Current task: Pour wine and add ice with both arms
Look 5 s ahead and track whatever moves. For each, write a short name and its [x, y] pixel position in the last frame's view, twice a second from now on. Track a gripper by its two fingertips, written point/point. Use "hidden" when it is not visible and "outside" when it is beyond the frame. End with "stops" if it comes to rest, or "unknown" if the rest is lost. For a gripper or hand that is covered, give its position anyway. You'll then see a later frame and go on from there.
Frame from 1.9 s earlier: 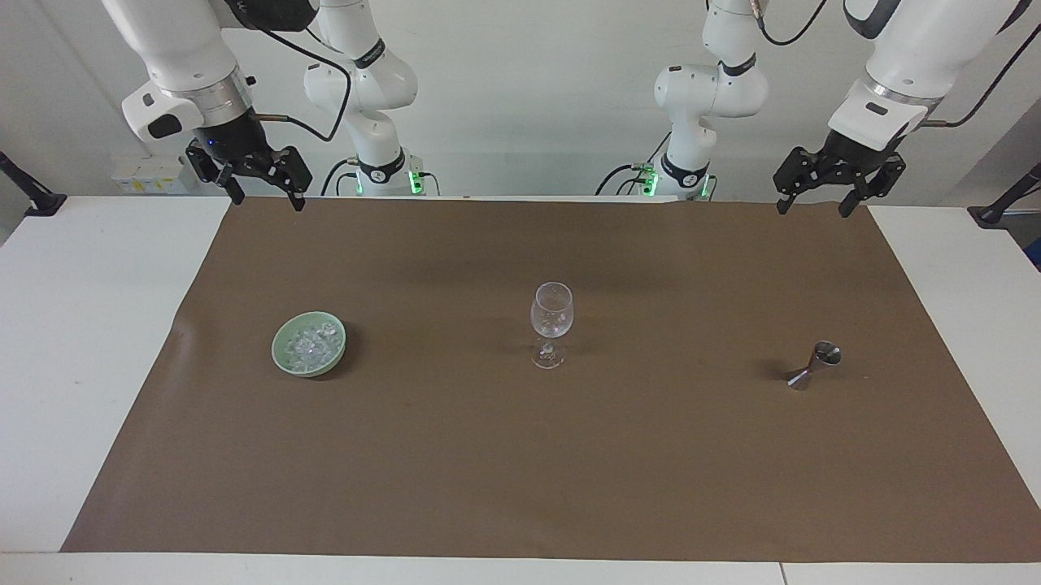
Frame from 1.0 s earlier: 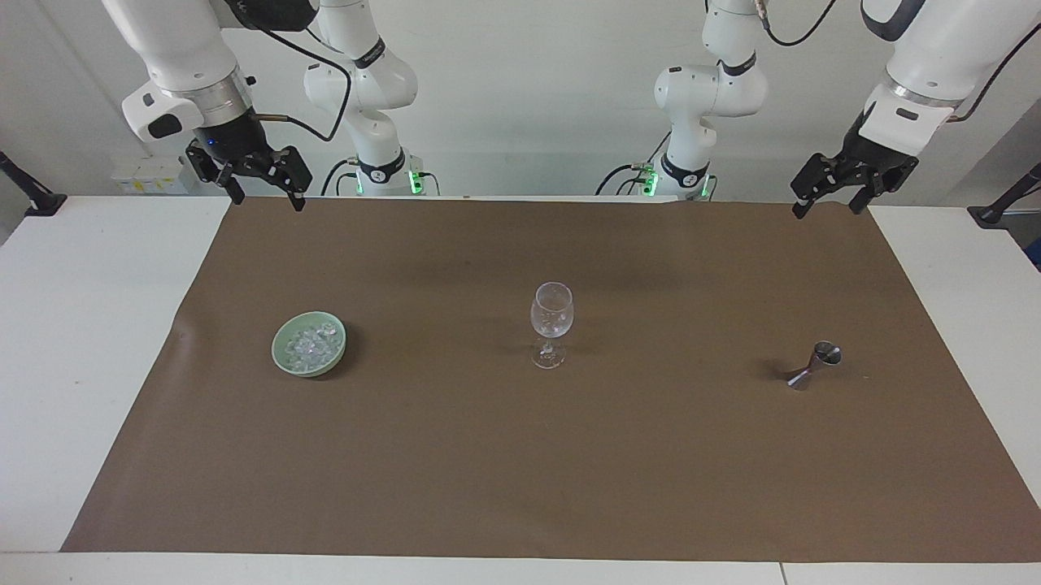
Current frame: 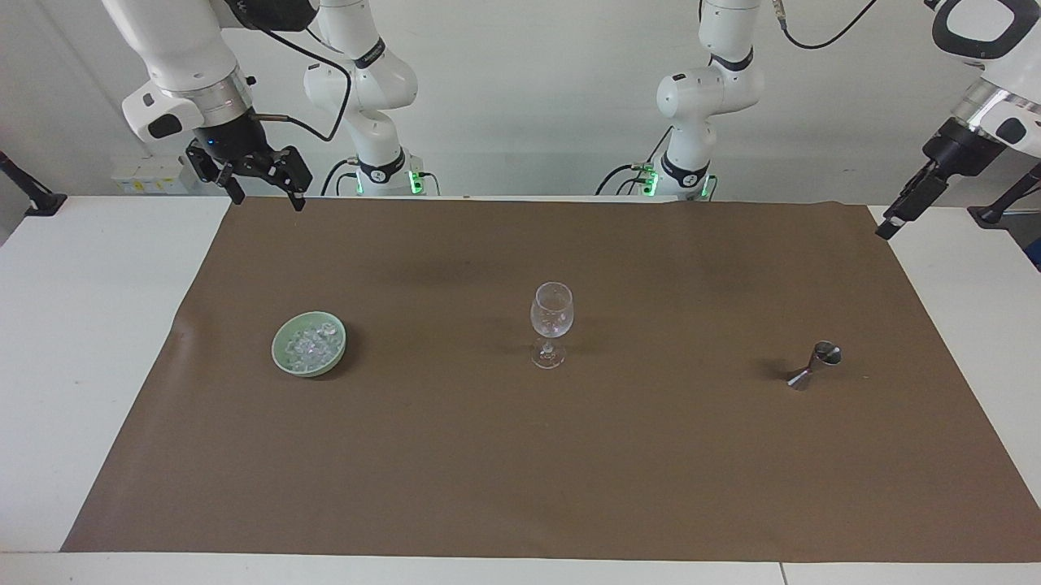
robot's left gripper: [883, 235]/[889, 219] [908, 267]/[884, 244] [932, 298]/[889, 271] [911, 321]/[864, 294] [889, 342]/[844, 314] [876, 347]/[832, 319] [864, 349]/[822, 320] [859, 351]/[817, 323] [846, 356]/[806, 329] [832, 362]/[792, 334] [826, 367]/[785, 339]

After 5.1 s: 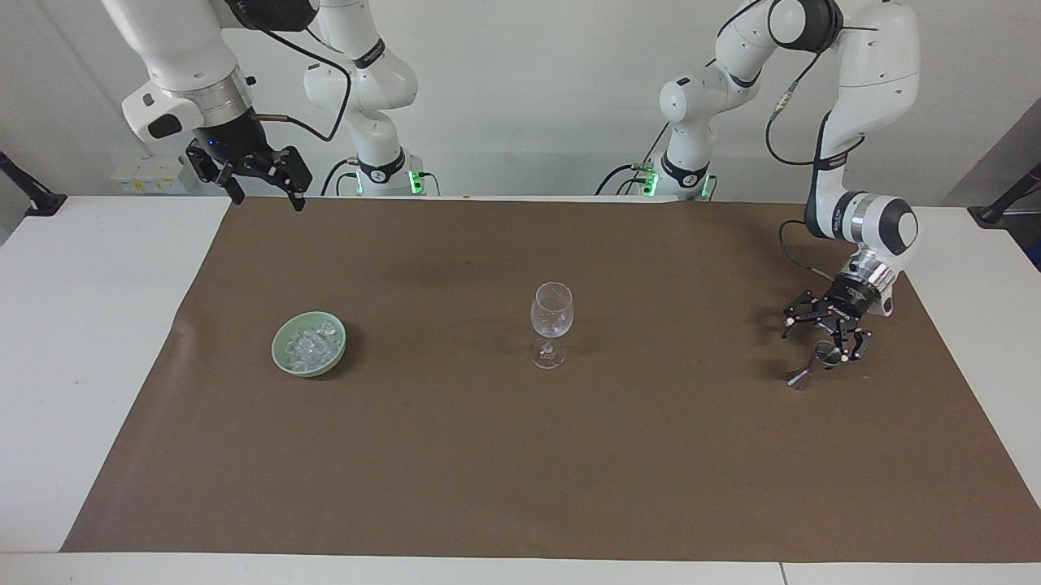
robot's left gripper: [827, 368]/[786, 339] [831, 370]/[789, 342] [832, 375]/[788, 348] [835, 377]/[790, 351] [830, 382]/[787, 357] [830, 383]/[790, 360] [829, 384]/[793, 364] [830, 385]/[797, 367] stops

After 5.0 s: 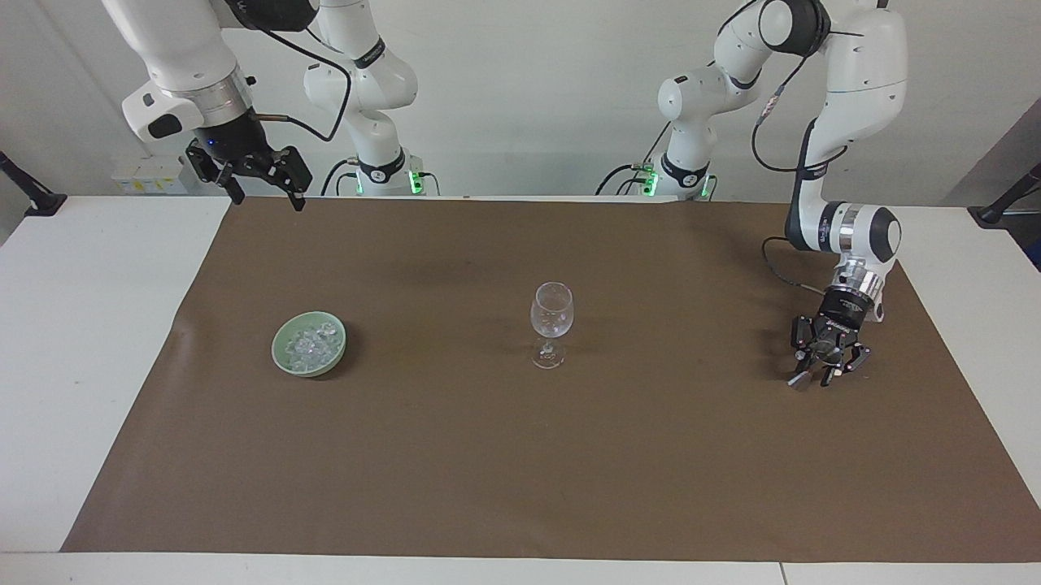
steel jigger: [815, 366] [815, 366] [815, 366] [815, 366] [815, 366] [815, 366] [815, 366] [818, 367] [817, 367] [800, 364] [767, 357]
robot's left gripper: [825, 385]/[801, 373] [823, 385]/[802, 374] [822, 384]/[803, 375] [819, 384]/[805, 376] [818, 383]/[806, 377] [817, 383]/[805, 377] [817, 383]/[806, 378] [819, 384]/[809, 379] [819, 384]/[808, 378] [804, 382]/[792, 376] [769, 378]/[757, 371]

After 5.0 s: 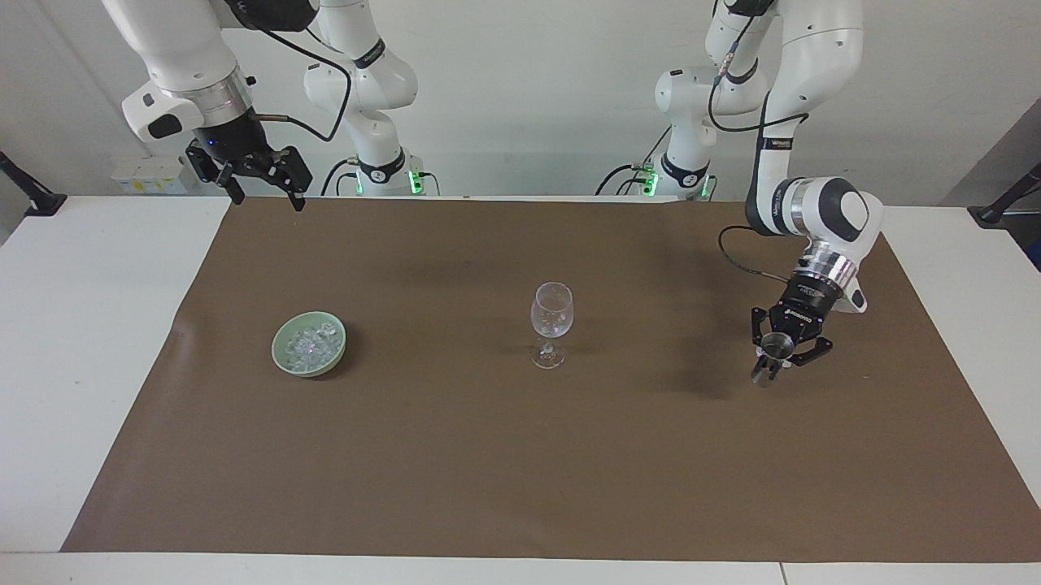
steel jigger: [771, 357] [726, 346] [675, 333] [638, 322] [620, 315] [605, 311] [596, 309] stops
robot's left gripper: [773, 378]/[761, 372] [726, 367]/[715, 361] [674, 355]/[664, 349] [637, 342]/[627, 336] [621, 334]/[611, 328] [608, 332]/[599, 327] [597, 329]/[589, 324] stops

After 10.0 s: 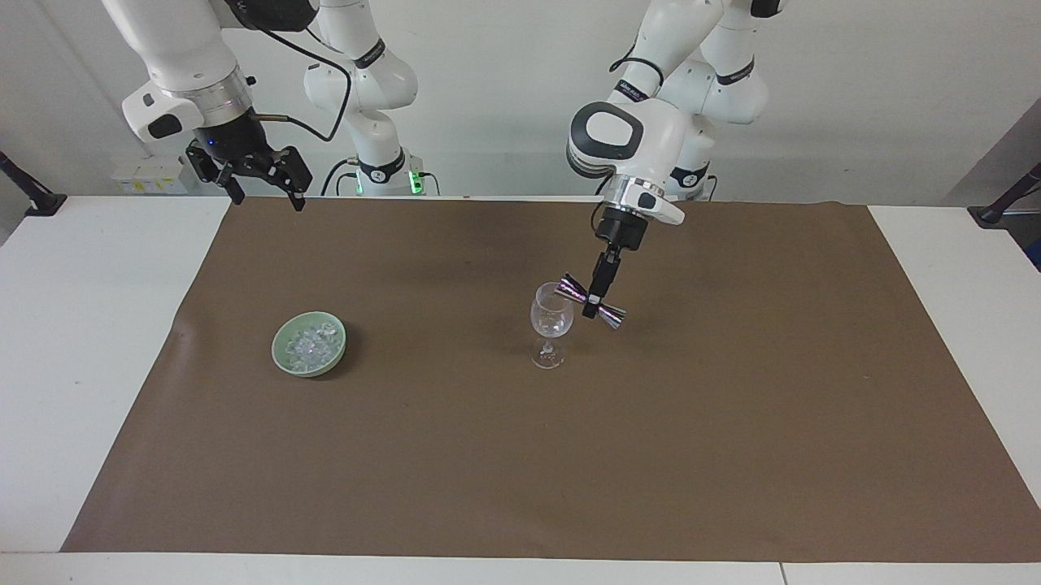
steel jigger: [590, 302] [592, 302] [593, 302] [593, 302] [592, 300] [590, 297] [590, 298] [612, 311] [675, 318] [722, 317] [756, 317]
robot's left gripper: [588, 317]/[588, 316] [589, 317]/[589, 316] [591, 317]/[592, 317] [591, 316]/[592, 317] [591, 316]/[593, 316] [589, 314]/[591, 315] [587, 314]/[589, 315] [613, 327]/[612, 326] [673, 333]/[668, 332] [729, 334]/[720, 333] [775, 335]/[763, 332]
robot's right gripper: [242, 200]/[298, 206] [242, 200]/[298, 206] [242, 200]/[298, 206] [242, 200]/[298, 206] [242, 200]/[298, 206] [242, 200]/[298, 206] [240, 200]/[297, 207] [243, 201]/[300, 207] [244, 219]/[300, 224] [251, 251]/[308, 251] [269, 319]/[324, 310]

